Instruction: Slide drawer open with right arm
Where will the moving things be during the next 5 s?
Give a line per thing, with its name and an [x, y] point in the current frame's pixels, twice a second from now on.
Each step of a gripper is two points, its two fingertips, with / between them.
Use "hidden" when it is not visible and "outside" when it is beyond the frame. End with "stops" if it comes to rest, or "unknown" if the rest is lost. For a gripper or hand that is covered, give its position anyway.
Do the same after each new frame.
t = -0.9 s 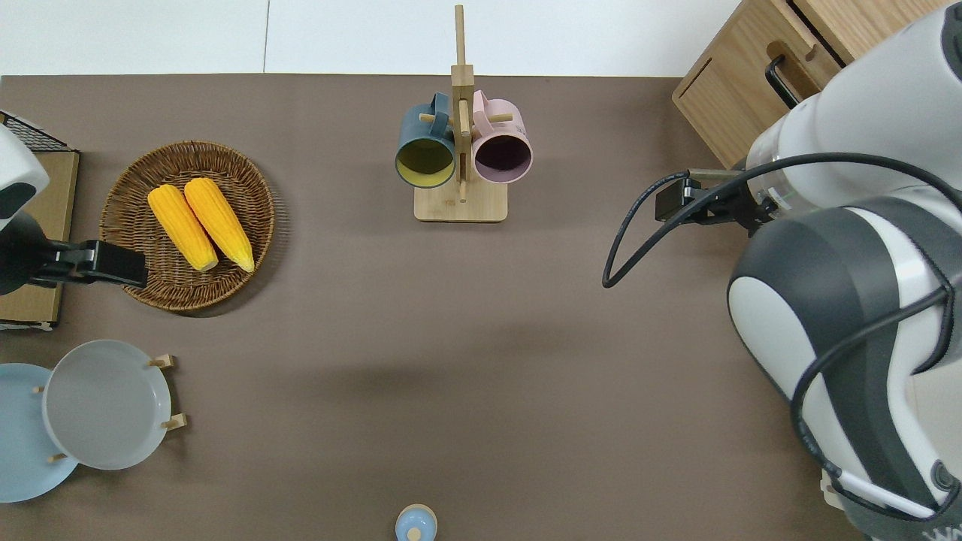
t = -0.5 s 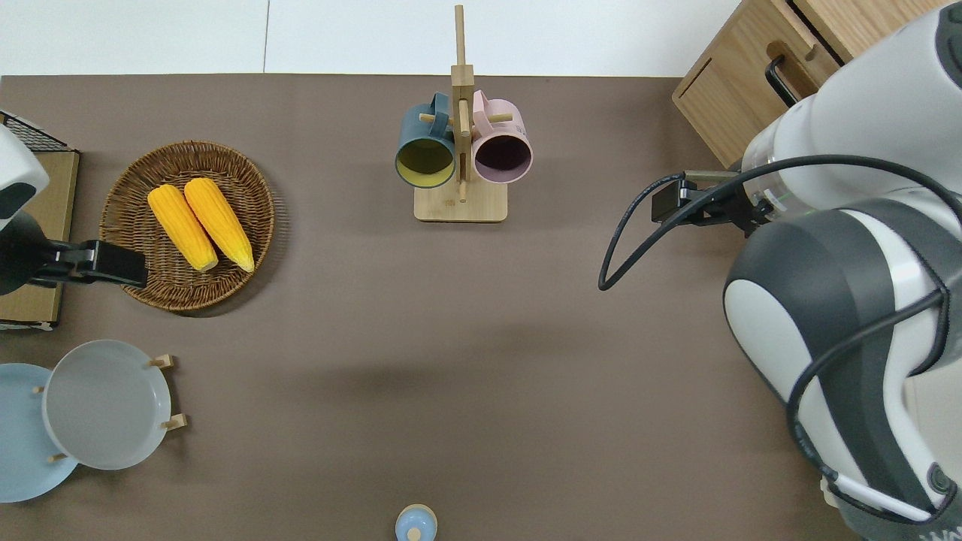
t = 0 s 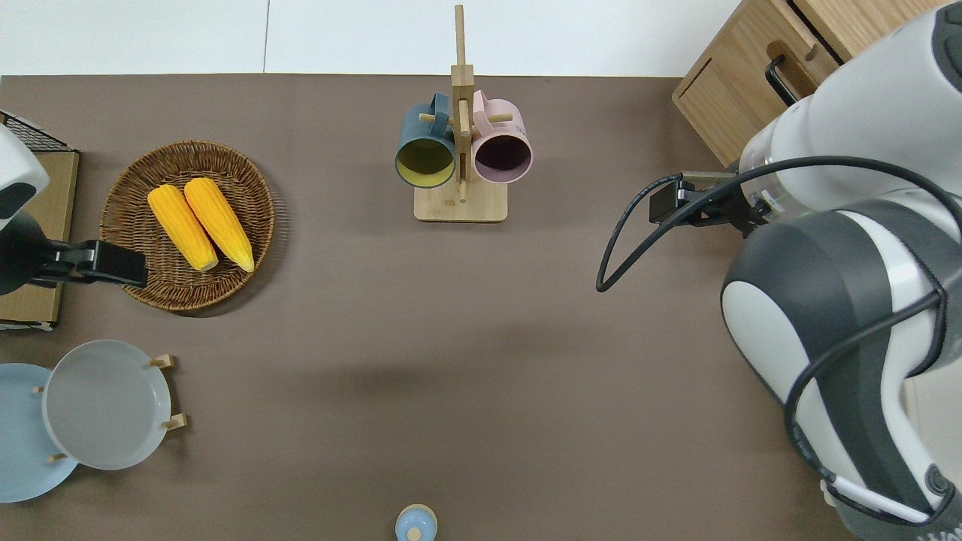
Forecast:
wooden drawer with black handle: [893, 65] [893, 65] [893, 65] [893, 65] [893, 65] [893, 65] [893, 65] [893, 65] [889, 67] [860, 85] [823, 109]
robot's right gripper: [747, 230]/[670, 224] [776, 215]/[694, 222] [803, 188]/[722, 220] [811, 143]/[751, 184] [814, 97]/[768, 138] [837, 80]/[792, 118] [837, 80]/[800, 111] [818, 93]/[809, 100] [815, 94]/[806, 101] [782, 115]/[774, 122] [740, 143]/[732, 149]

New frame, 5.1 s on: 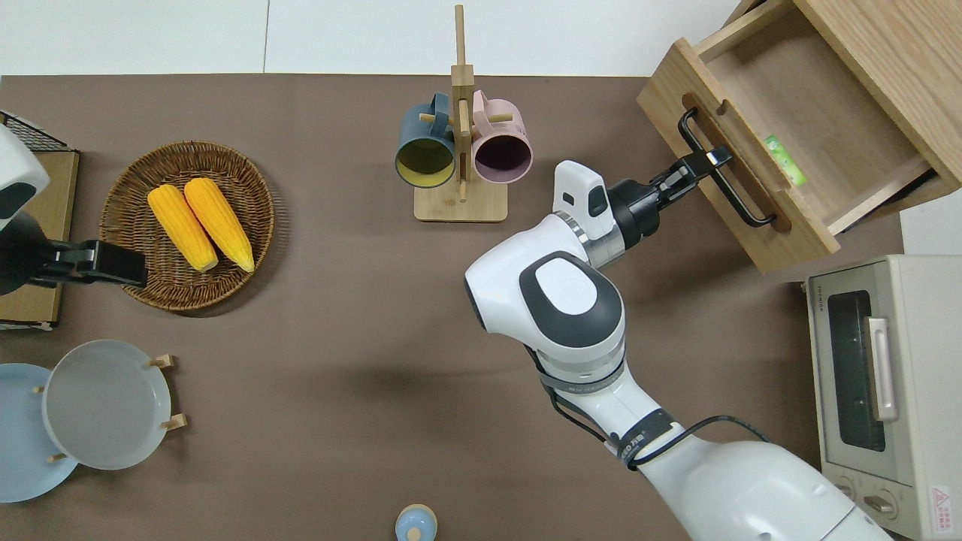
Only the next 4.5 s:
wooden drawer with black handle: [813, 116] [773, 142] [750, 158] stops
robot's right gripper: [727, 151]/[720, 157] [679, 182]/[673, 187] [654, 199]/[648, 204] [654, 199]/[648, 205] [642, 199]/[620, 222] [637, 202]/[613, 227] [623, 214]/[583, 239] [629, 212]/[569, 235] [682, 211]/[602, 233] [738, 211]/[652, 228]

